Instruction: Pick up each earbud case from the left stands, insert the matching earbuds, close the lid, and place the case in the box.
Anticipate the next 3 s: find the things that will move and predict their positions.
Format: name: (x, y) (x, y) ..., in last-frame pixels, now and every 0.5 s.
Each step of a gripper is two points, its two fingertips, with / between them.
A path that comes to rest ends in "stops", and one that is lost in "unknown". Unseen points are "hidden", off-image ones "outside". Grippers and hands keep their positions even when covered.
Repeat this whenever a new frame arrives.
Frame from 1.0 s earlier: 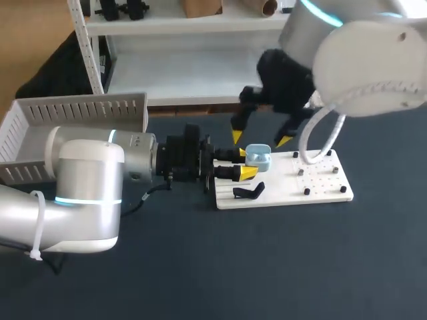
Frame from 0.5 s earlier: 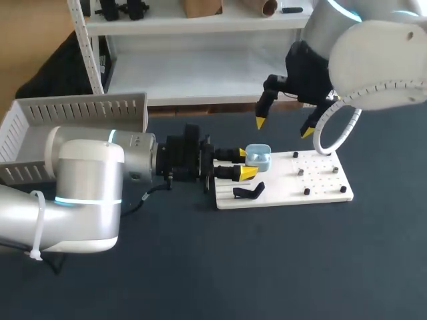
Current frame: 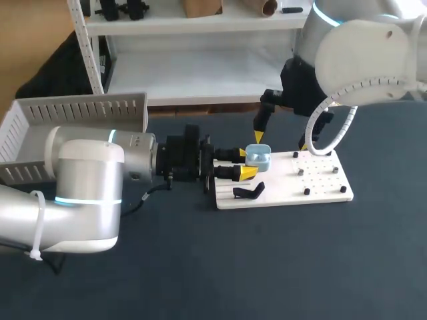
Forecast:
light blue earbud case: (258, 158) (258, 161) (255, 159) (217, 138) (179, 118) (135, 106) (103, 103)
robot's left gripper: (256, 160)/(256, 169) (256, 160)/(256, 169) (253, 158)/(254, 166) (213, 135)/(214, 143) (175, 117)/(178, 125) (131, 103)/(135, 110) (96, 106)/(101, 111)
robot's right gripper: (261, 141)/(300, 148) (261, 141)/(301, 148) (285, 124)/(322, 136) (293, 128)/(328, 141) stops

